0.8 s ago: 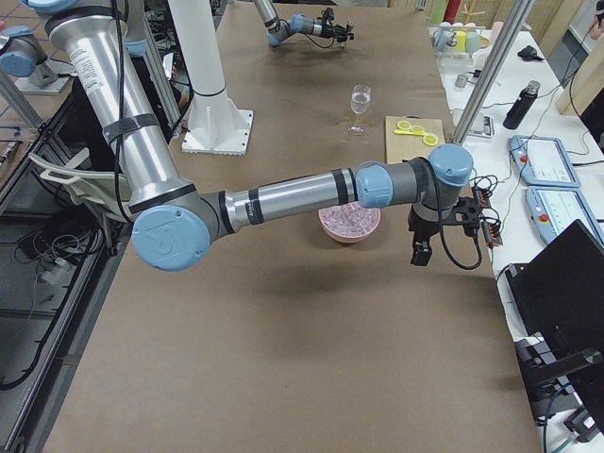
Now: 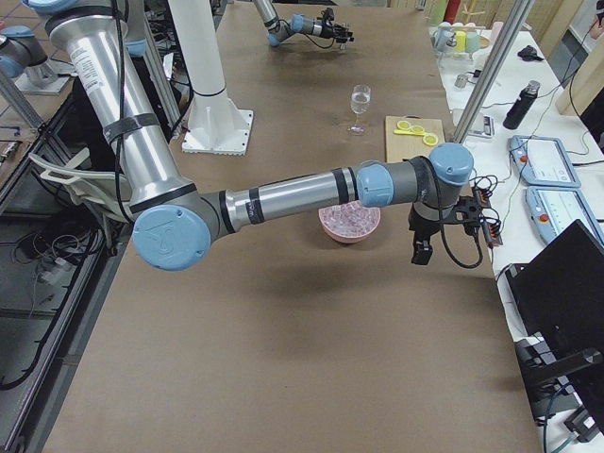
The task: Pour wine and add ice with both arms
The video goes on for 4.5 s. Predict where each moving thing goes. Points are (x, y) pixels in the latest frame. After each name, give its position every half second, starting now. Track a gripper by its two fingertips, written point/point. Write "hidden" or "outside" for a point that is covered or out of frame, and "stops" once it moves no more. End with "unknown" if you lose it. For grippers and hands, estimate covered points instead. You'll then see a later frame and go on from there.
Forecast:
robot's left gripper: (351, 38)/(352, 42) (348, 35)/(351, 44) (345, 30)/(348, 39) (341, 22)/(344, 30) (340, 19)/(342, 27) (340, 17)/(342, 26) (349, 12)/(349, 22) outside/(359, 1) outside/(348, 0) outside/(337, 8)
robot's right gripper: (413, 231)/(416, 261) (413, 231)/(416, 261) (413, 231)/(416, 261) (414, 231)/(416, 261) (419, 227)/(422, 257) (423, 224)/(426, 254) (421, 228)/(423, 258) (420, 231)/(422, 261) (417, 238)/(417, 268) (405, 266)/(404, 296)

